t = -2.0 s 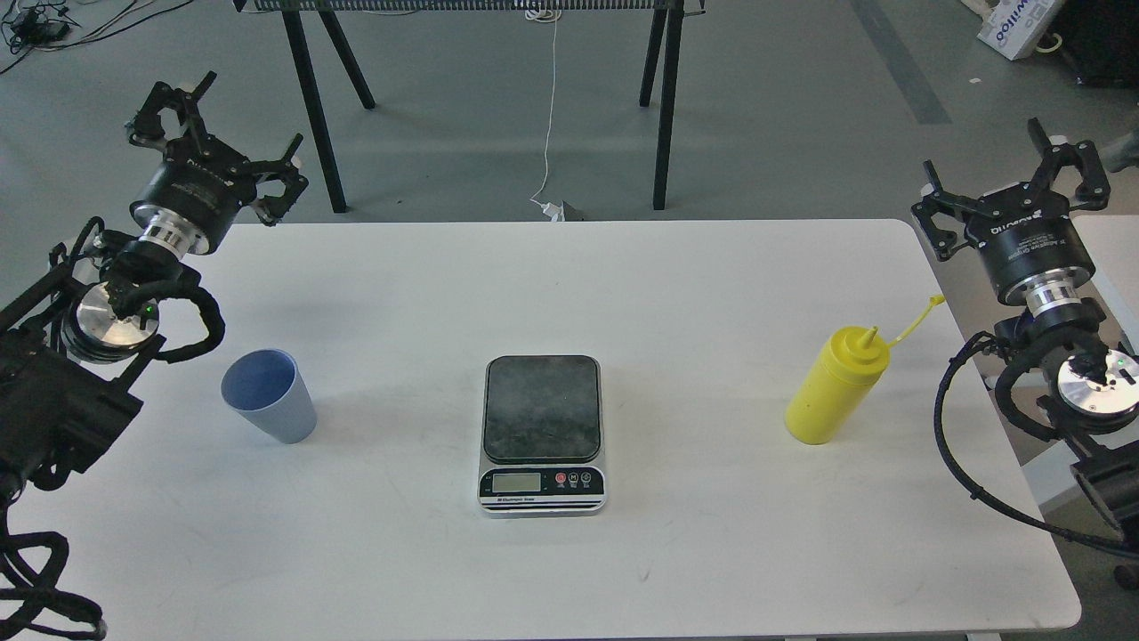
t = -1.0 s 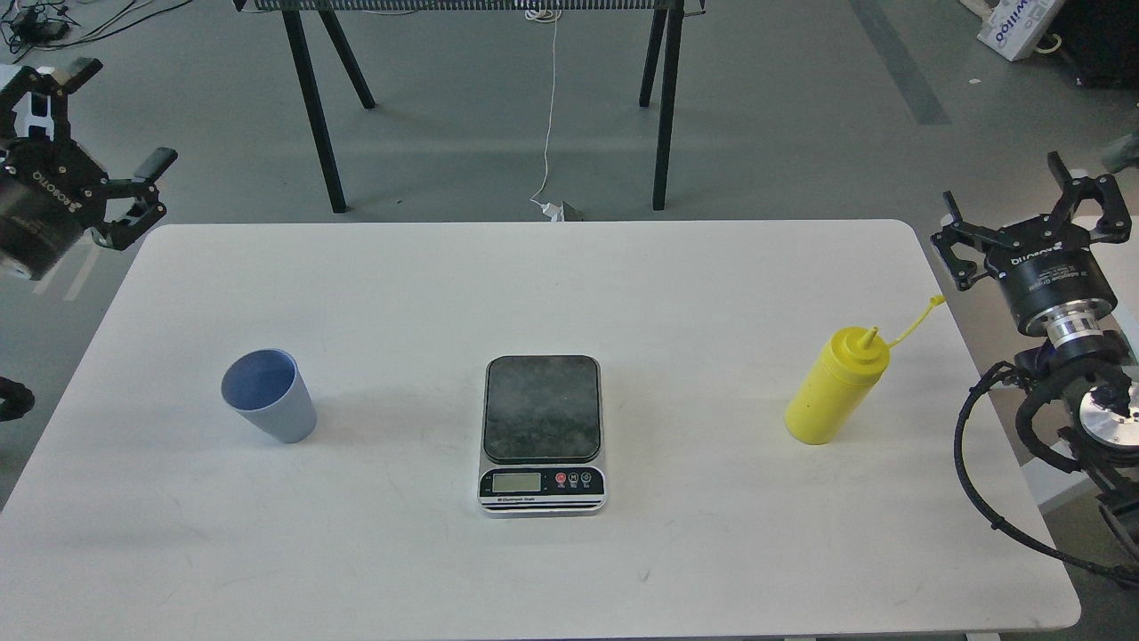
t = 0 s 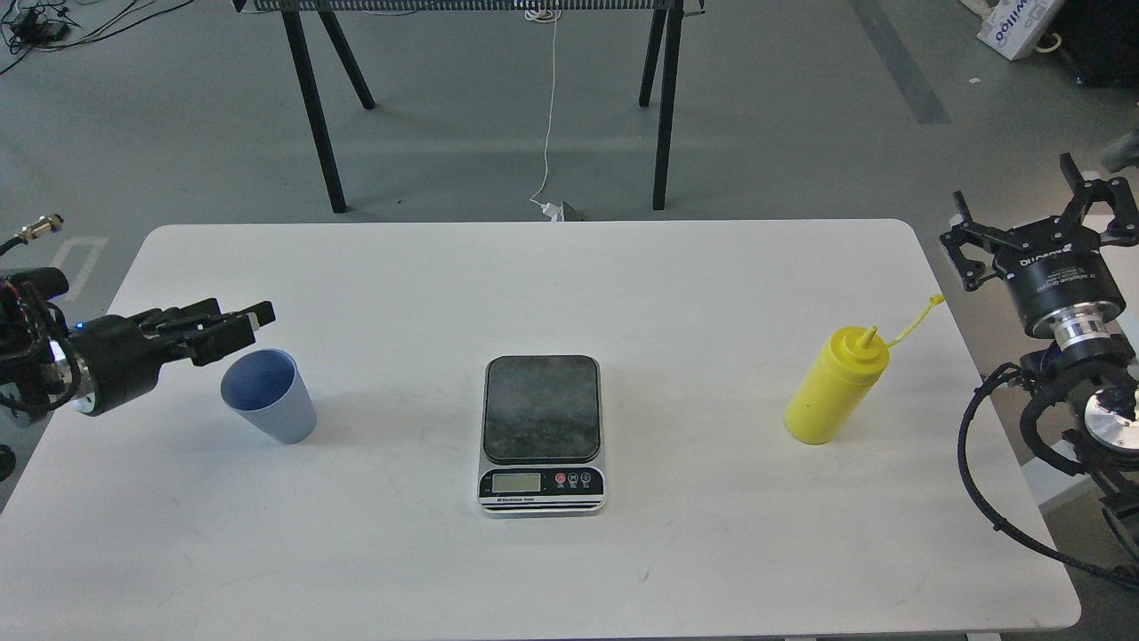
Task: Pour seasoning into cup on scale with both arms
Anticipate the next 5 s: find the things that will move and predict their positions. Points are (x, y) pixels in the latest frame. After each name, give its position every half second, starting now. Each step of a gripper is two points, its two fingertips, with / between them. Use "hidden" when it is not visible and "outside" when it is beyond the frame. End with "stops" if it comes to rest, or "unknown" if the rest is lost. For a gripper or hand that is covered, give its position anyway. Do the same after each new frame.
blue plastic cup: (269, 395) (269, 395) (269, 395) (302, 363) (371, 317) (479, 348) (542, 374) stops
robot's left gripper: (274, 324)/(224, 316) (272, 365)/(231, 353) (267, 385)/(252, 380) (262, 369)/(258, 368) (367, 268)/(364, 267) (520, 313)/(518, 310) (537, 349)/(533, 343) (544, 339)/(503, 302) (556, 123)/(508, 153) outside/(409, 23) outside/(387, 16)
robot's right gripper: (1068, 158)/(968, 191) (1057, 162)/(959, 194) (1056, 161)/(958, 194) (1053, 163)/(956, 196) (1062, 158)/(963, 192) (1065, 159)/(966, 192) (1070, 158)/(970, 192) (1076, 156)/(975, 190) (1072, 162)/(970, 204) (1031, 361)/(944, 400) (934, 425)/(856, 454)

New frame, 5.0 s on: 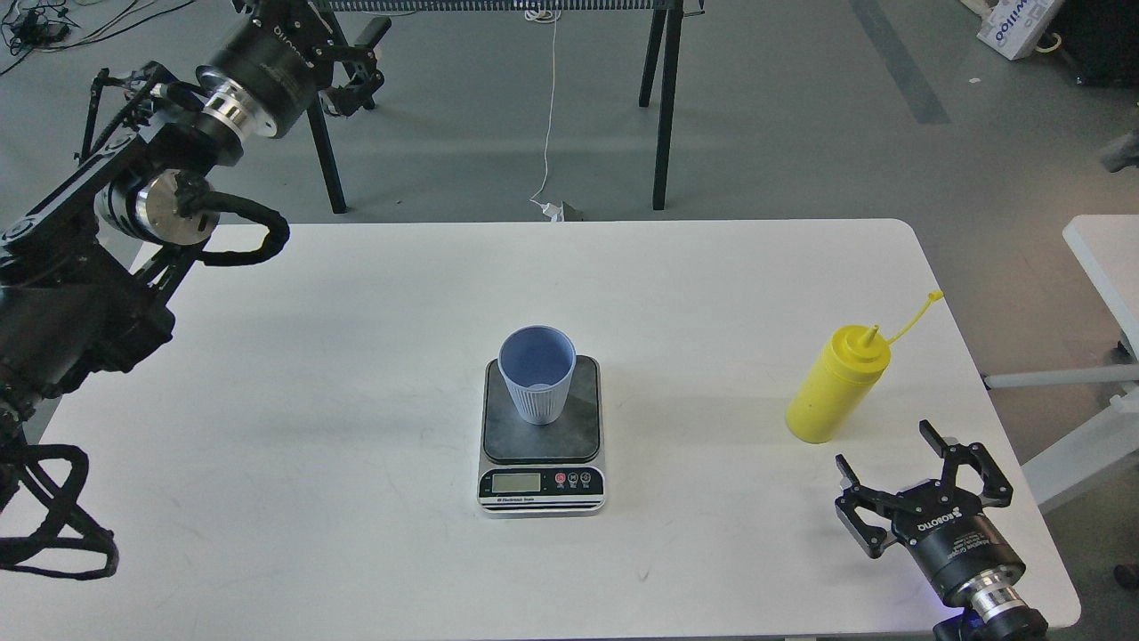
yellow squeeze bottle: (838, 383) (838, 383) (840, 380) (842, 377) (844, 370) (844, 372) (845, 355) (845, 354) (842, 352) (837, 349) (806, 323)
robot's left gripper: outside/(387, 17) outside/(382, 44) outside/(377, 44) outside/(377, 43) outside/(375, 42) outside/(374, 43) outside/(374, 42) outside/(371, 42) outside/(370, 41) outside/(367, 36) outside/(364, 33)
robot's right gripper: (929, 425)/(852, 455) (819, 412)/(754, 443) (838, 430)/(773, 459) (871, 391)/(802, 415) (877, 376)/(807, 400) (901, 374)/(830, 395) (901, 337)/(831, 358) (877, 332)/(809, 351) (874, 332)/(805, 351) (863, 317)/(795, 336) (839, 318)/(799, 331)

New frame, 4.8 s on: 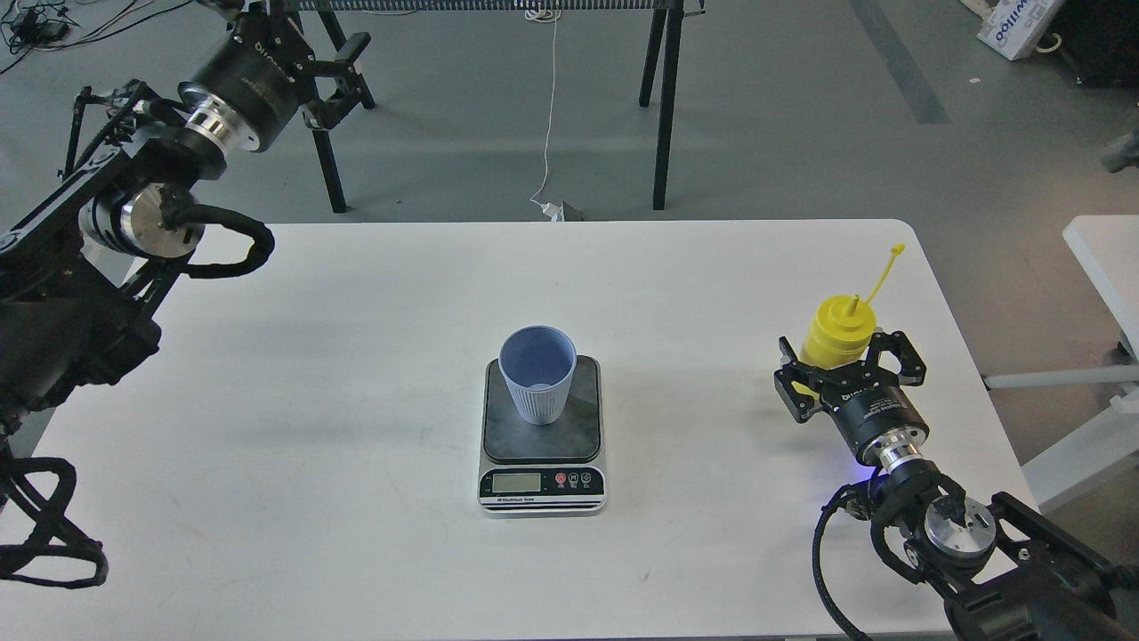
yellow squeeze bottle: (833, 347) (763, 285) (694, 222) (585, 211) (555, 217) (531, 224) (598, 177) (694, 178) (797, 226) (804, 311) (799, 371)
robot's left gripper: outside/(365, 33) outside/(362, 30) outside/(353, 19) outside/(334, 5) outside outside outside outside outside outside outside
robot's right gripper: (848, 316)/(794, 333) (827, 294)/(797, 304) (738, 131)/(719, 159) (551, 207)/(561, 219) (511, 218)/(527, 220) (502, 236)/(519, 231) (527, 189)/(545, 192) (675, 149)/(674, 173) (780, 181)/(760, 202) (828, 304)/(805, 314) (800, 328)/(771, 340)

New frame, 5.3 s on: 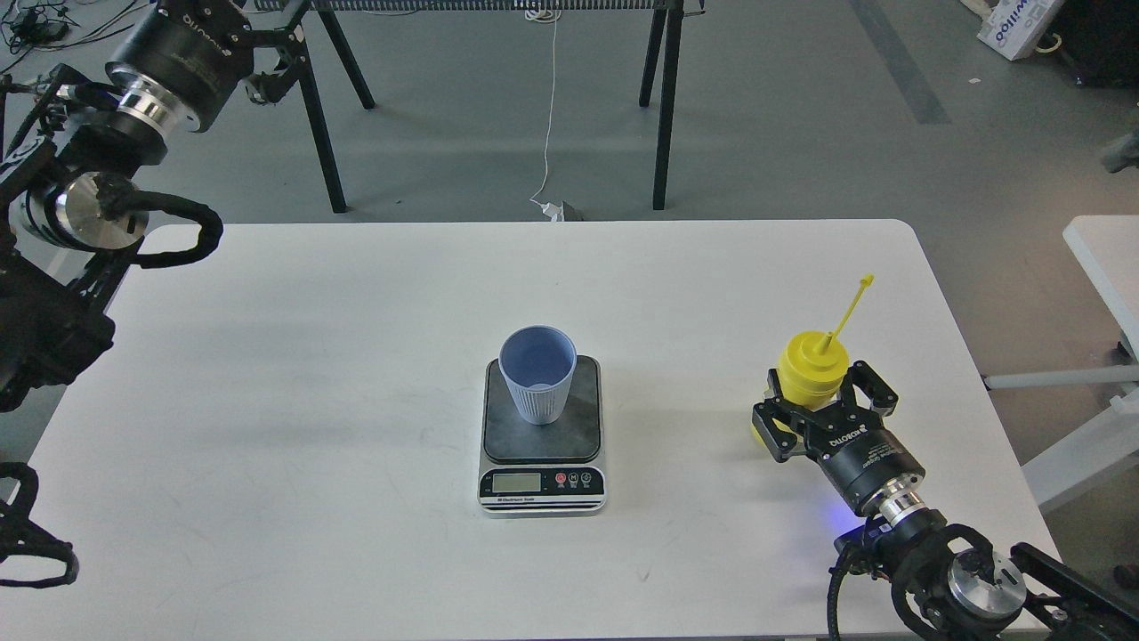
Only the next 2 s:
yellow squeeze bottle: (803, 388) (811, 408) stops
robot's left gripper: outside outside outside outside outside/(278, 30)
robot's right gripper: (811, 351)/(768, 368) (834, 375)/(768, 401) (924, 442)/(853, 472) (1031, 225)/(942, 270) (1099, 31)/(993, 78)

